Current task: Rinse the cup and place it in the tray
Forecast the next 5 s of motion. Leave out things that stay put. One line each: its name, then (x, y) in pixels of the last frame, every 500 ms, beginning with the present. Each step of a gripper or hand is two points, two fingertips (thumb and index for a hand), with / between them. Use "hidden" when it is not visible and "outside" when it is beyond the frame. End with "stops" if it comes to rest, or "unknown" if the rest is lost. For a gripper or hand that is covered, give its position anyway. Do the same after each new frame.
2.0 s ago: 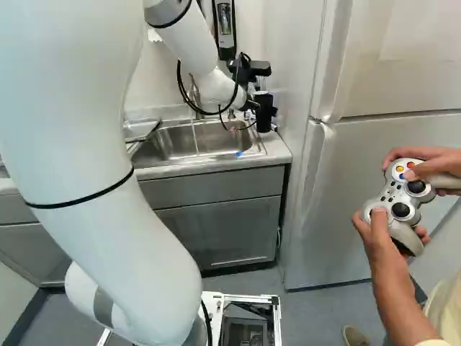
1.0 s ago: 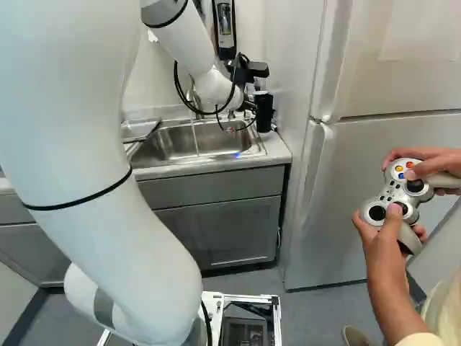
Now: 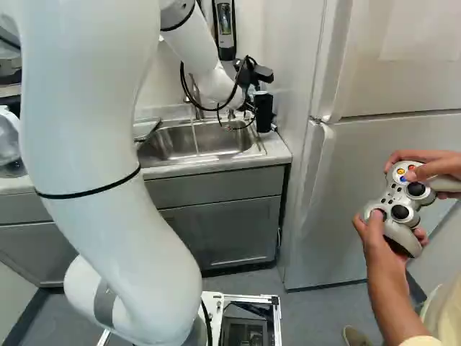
black cup: (264, 113) (264, 113) (264, 113) (264, 113) (263, 113) (262, 113) (262, 112) (262, 106) (256, 102) (245, 102) (235, 106)
black robot gripper: (254, 99)/(274, 115) (254, 101)/(275, 113) (254, 102)/(276, 111) (254, 102)/(276, 111) (256, 104)/(272, 111) (257, 106)/(269, 111) (258, 105)/(268, 110) (257, 99)/(268, 104) (251, 95)/(262, 100) (240, 95)/(251, 99) (230, 99)/(242, 103)
hand on the left: (377, 210)/(357, 216) (377, 220)/(359, 216) (403, 211)/(362, 215) (403, 210)/(364, 215) (402, 210)/(362, 215) (401, 210)/(361, 215) (407, 207)/(361, 213) (406, 206)/(358, 206) (405, 203)/(353, 203) (407, 200)/(347, 202) (408, 198)/(345, 202)
hand on the right: (406, 177)/(386, 169) (410, 180)/(389, 172) (416, 177)/(391, 171) (421, 176)/(394, 170) (417, 175)/(393, 171) (413, 174)/(392, 171) (410, 172)/(394, 171) (409, 169)/(391, 168) (406, 167)/(382, 168) (401, 165)/(370, 172) (399, 166)/(363, 174)

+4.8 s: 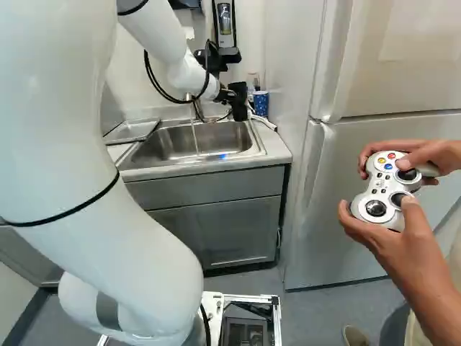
black cup: (238, 102) (230, 112) (222, 123) (215, 130) (210, 132) (205, 133) (199, 133) (196, 134) stops
black robot gripper: (233, 95)/(245, 99) (224, 106)/(237, 109) (216, 116)/(229, 119) (208, 124)/(222, 126) (204, 126)/(218, 128) (199, 127)/(214, 128) (192, 128)/(207, 127) (188, 129)/(203, 127) stops
hand on the left: (408, 197)/(344, 201) (409, 199)/(346, 204) (410, 200)/(349, 207) (410, 200)/(361, 207) (408, 198)/(381, 205) (408, 200)/(383, 204) (403, 198)/(382, 205) (403, 199)/(383, 204) (404, 193)/(383, 202) (404, 192)/(372, 200) (407, 192)/(356, 198)
hand on the right: (398, 164)/(362, 174) (402, 167)/(364, 175) (407, 170)/(366, 177) (408, 171)/(367, 178) (405, 168)/(366, 176) (403, 167)/(364, 175) (402, 170)/(363, 177) (402, 171)/(364, 177) (402, 170)/(365, 176) (401, 166)/(365, 174) (404, 162)/(367, 175)

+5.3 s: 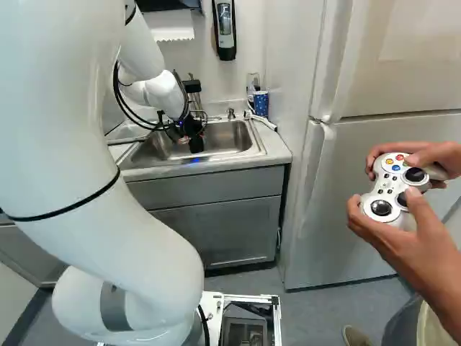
hand on the left: (411, 188)/(357, 195) (413, 209)/(382, 223) (434, 241)/(412, 257) (457, 278)/(417, 288) outside (455, 280)/(417, 299) (441, 268)/(411, 291) (438, 254)/(408, 276) (436, 240)/(405, 262) (436, 238)/(405, 256) (439, 244)/(406, 259)
hand on the right: (407, 159)/(370, 175) (403, 191)/(393, 206) (413, 220)/(406, 234) (425, 248)/(413, 258) (454, 303)/(447, 329) (411, 254)/(396, 259) (403, 249)/(389, 255) (406, 237)/(388, 245) (409, 225)/(388, 234) stops

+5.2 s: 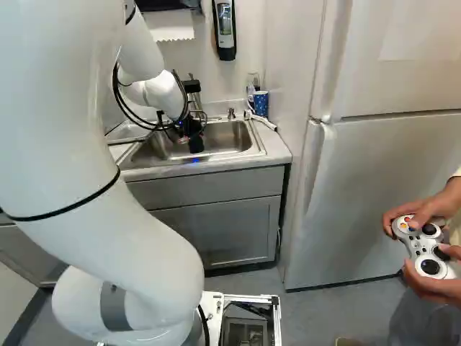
black cup: (193, 136) (184, 134) (173, 129) (164, 122) (159, 115) (154, 108) (150, 102) (146, 97) stops
black robot gripper: (185, 130)/(201, 128) (176, 129)/(192, 127) (164, 124)/(181, 122) (155, 116)/(172, 114) (150, 109)/(167, 107) (145, 103)/(163, 100) (140, 98)/(159, 94) (137, 93)/(156, 90) (136, 91)/(156, 92) (137, 89)/(155, 95) (139, 88)/(154, 98)
hand on the left: (440, 247)/(407, 260) (437, 247)/(406, 260) (432, 241)/(409, 255) (427, 235)/(410, 251) (423, 233)/(409, 247) (422, 231)/(408, 246) (421, 231)/(408, 245) (420, 230)/(408, 244) (418, 228)/(407, 240) (419, 228)/(410, 240) (423, 232)/(413, 243)
hand on the right: (411, 225)/(389, 233) (410, 226)/(385, 233) (411, 225)/(379, 229) (410, 220)/(374, 224) (407, 216)/(372, 221) (405, 213)/(372, 222) (403, 211)/(373, 223) (402, 208)/(374, 224) (399, 206)/(376, 223) (398, 205)/(382, 223) (402, 208)/(386, 227)

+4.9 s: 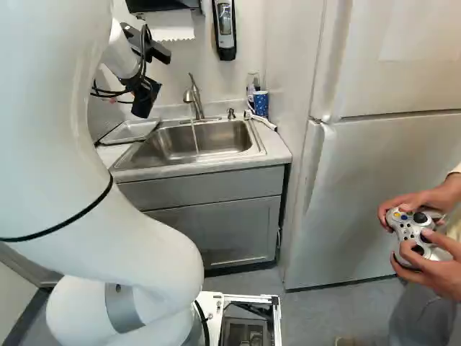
black robot gripper: (138, 88)/(154, 97) (140, 86)/(152, 99) (142, 86)/(150, 101) (145, 86)/(147, 103) (147, 86)/(144, 104) (148, 86)/(143, 104) (148, 86)/(143, 104) (148, 86)/(143, 104) (147, 86)/(144, 104) (145, 86)/(147, 103) (143, 86)/(149, 101)
hand on the left: (423, 231)/(413, 243) (426, 234)/(416, 245) (424, 233)/(415, 245) (422, 230)/(413, 242) (420, 232)/(407, 242) (416, 243)/(388, 248) (411, 247)/(382, 248) (408, 247)/(381, 246) (405, 250)/(380, 246) (405, 253)/(380, 247) (407, 257)/(383, 252)
hand on the right: (401, 208)/(385, 226) (404, 210)/(390, 228) (403, 210)/(388, 228) (401, 208)/(386, 226) (399, 207)/(385, 226) (397, 205)/(382, 224) (398, 201)/(381, 219) (396, 199)/(380, 218) (393, 199)/(378, 219) (393, 203)/(378, 222) (397, 210)/(380, 225)

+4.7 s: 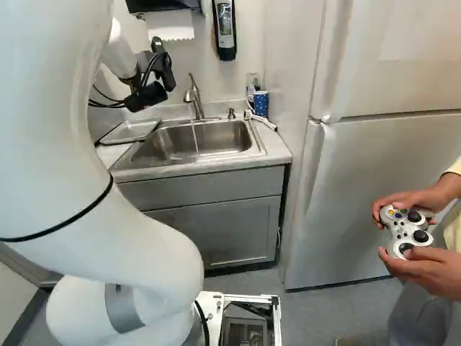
black cup: (145, 97) (145, 97) (145, 97) (145, 97) (145, 97) (145, 97) (144, 97) (138, 94) (131, 94) (129, 98) (131, 103)
black robot gripper: (144, 86)/(148, 102) (142, 86)/(150, 101) (140, 87)/(152, 99) (138, 88)/(154, 97) (137, 90)/(155, 94) (136, 92)/(156, 92) (135, 92)/(154, 89) (128, 90)/(147, 86) (122, 90)/(140, 87) (121, 93)/(138, 90) (122, 99)/(140, 96)
hand on the left: (406, 254)/(381, 248) (408, 259)/(384, 254) (410, 261)/(386, 258) (404, 258)/(381, 254) (403, 260)/(380, 255) (409, 262)/(385, 254) (420, 247)/(386, 251) (425, 246)/(388, 253) (425, 252)/(387, 259) (424, 250)/(384, 263) (423, 248)/(381, 266)
hand on the right: (394, 205)/(378, 223) (399, 213)/(381, 226) (402, 218)/(382, 228) (398, 215)/(378, 225) (398, 217)/(378, 227) (401, 218)/(381, 228) (404, 218)/(384, 228) (406, 222)/(386, 232) (406, 228)/(386, 237) (405, 227)/(386, 238) (403, 223)/(386, 238)

